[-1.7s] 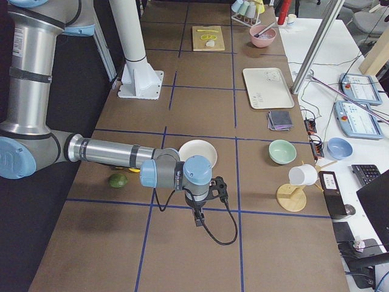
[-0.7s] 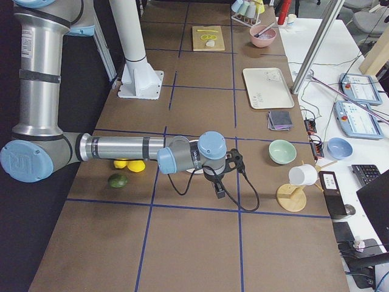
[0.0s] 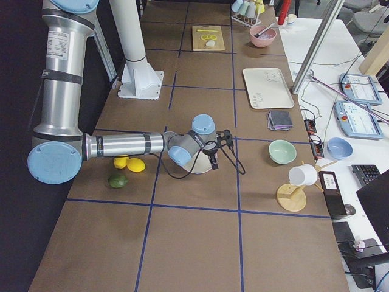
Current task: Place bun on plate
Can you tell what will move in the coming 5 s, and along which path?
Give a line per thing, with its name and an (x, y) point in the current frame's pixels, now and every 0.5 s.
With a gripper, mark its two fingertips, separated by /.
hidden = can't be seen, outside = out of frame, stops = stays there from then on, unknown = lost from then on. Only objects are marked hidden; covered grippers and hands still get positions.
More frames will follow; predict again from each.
round cream plate: (198, 156) (198, 156) (198, 156) (198, 151) (199, 143) (204, 115) (210, 88) (206, 82) stops
robot's right gripper: (211, 150)/(216, 166) (206, 160)/(210, 176) (202, 168)/(204, 178) (202, 172)/(202, 174) (204, 156)/(204, 157) (211, 122)/(211, 123) (212, 98)/(212, 98) (208, 91)/(208, 91) (207, 93)/(208, 95) (216, 90)/(217, 100) (222, 95)/(227, 106)

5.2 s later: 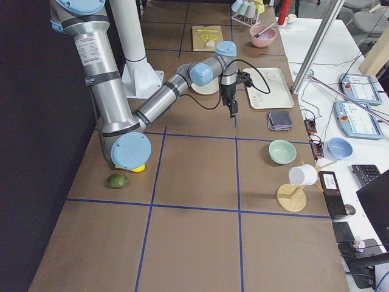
small white bun: (210, 43) (210, 43) (210, 43) (210, 43) (210, 43) (210, 43) (210, 43) (211, 44) (213, 49) (214, 54) (208, 72)
robot's left gripper: outside outside outside (225, 12)/(222, 16) (219, 30)/(217, 35) (215, 39)/(213, 45) (213, 41)/(211, 46) (212, 44)/(212, 46) (212, 43)/(212, 44) (217, 54)/(217, 55) (212, 73)/(212, 74)
robot's right gripper: (225, 107)/(232, 118) (214, 152)/(219, 168) (194, 177)/(194, 197) (194, 178)/(193, 197) stops

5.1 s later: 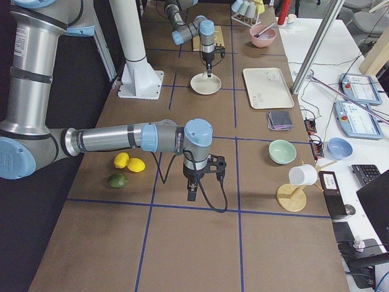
small white bun: (207, 75) (203, 80) (201, 84) stops
robot's left gripper: (210, 76)/(210, 77) (203, 85)/(203, 86) (203, 84)/(203, 88) (204, 81)/(204, 88) (208, 68)/(207, 76) (213, 47)/(212, 54) (216, 28)/(216, 35) (216, 8)/(215, 13) outside outside outside

